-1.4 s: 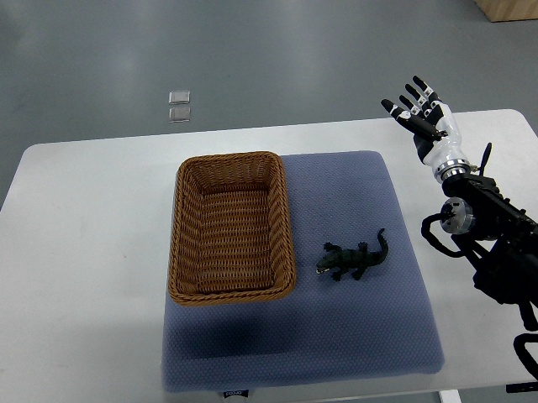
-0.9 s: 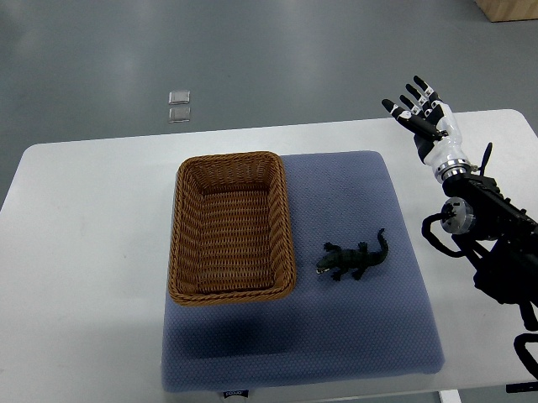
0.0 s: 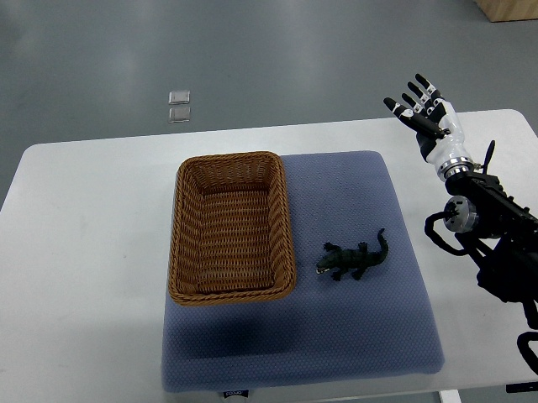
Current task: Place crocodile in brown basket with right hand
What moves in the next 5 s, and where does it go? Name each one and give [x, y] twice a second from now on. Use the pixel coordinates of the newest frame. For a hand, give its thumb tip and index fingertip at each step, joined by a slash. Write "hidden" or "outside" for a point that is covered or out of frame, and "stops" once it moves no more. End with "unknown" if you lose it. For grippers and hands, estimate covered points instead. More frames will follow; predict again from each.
dark green toy crocodile: [354, 258] [354, 258] [354, 258] [354, 258] [354, 258] [354, 258] [354, 258] [355, 261] [353, 262] [342, 244] [312, 207]
white and black robot hand: [386, 101]/[418, 76] [393, 82]/[421, 39] [377, 132]/[357, 60] [378, 220]/[316, 176] [385, 262]/[319, 227] [381, 267]/[325, 235] [377, 272]/[330, 244] [377, 274]/[335, 249] [376, 275]/[336, 251] [365, 257]/[325, 232] [336, 220]/[296, 194]

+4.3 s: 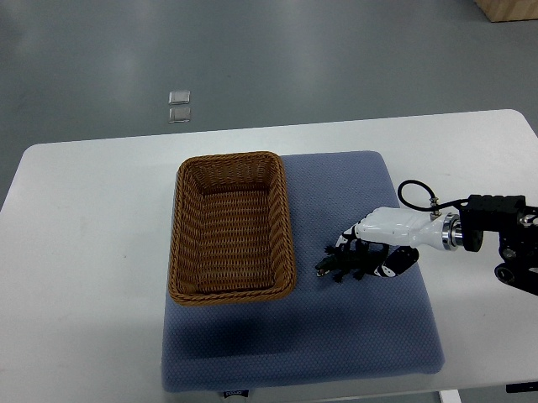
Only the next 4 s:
dark green toy crocodile: [354, 259] [324, 222] [295, 185] [264, 177] [231, 216] [227, 230] [231, 235] [233, 238] [234, 241]
white and black robot hand: [377, 272]/[336, 248] [348, 235]/[308, 210] [319, 198]/[280, 172] [289, 190]/[250, 163] [255, 228]/[217, 202] [251, 239]/[212, 216] [261, 221]/[228, 194] [278, 171]/[266, 129] [295, 120]/[305, 63]

